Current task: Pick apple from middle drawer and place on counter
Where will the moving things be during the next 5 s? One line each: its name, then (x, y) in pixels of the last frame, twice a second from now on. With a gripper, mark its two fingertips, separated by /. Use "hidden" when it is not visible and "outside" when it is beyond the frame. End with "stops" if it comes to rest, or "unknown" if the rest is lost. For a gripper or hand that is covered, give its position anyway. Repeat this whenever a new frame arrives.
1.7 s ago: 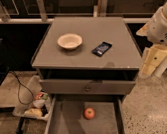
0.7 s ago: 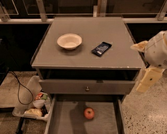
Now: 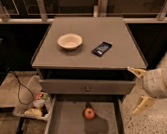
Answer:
robot gripper: (128, 68)/(132, 113) (124, 76)/(126, 118) (120, 84)/(120, 123) (117, 88)/(116, 125) (115, 93)/(113, 127) (111, 94)/(109, 127) (106, 96)/(103, 127) (102, 97)/(98, 127) (98, 100)/(94, 128) (96, 102)/(91, 129) (93, 103)/(88, 129)

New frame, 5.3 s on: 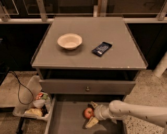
red apple: (89, 113) (89, 114) (89, 114) (89, 114) (91, 113) (94, 111) (99, 107) (107, 96) (111, 89) (114, 84) (120, 74)
robot gripper: (91, 102)/(86, 127) (91, 103)/(86, 125) (88, 107)/(85, 120) (88, 107)/(85, 120) (90, 106)/(87, 119) (93, 103)/(90, 117) (97, 99)/(95, 114) (105, 87)/(102, 104) (110, 80)/(106, 97) (112, 75)/(109, 92) (118, 64)/(114, 83)

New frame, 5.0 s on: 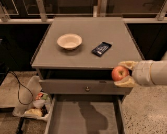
red apple: (120, 74) (126, 63) (126, 54) (125, 45) (124, 36) (125, 39) (126, 42) (123, 44) (119, 44) (116, 45) (117, 45)
robot gripper: (118, 64)/(114, 83) (124, 52)/(119, 73) (125, 43)/(119, 63) (124, 35)/(118, 53) (124, 26)/(116, 44) (126, 30)/(118, 45) (127, 34)/(119, 47) (125, 36)/(116, 47) (121, 37)/(112, 48) (118, 38)/(109, 49) (118, 38)/(109, 49)

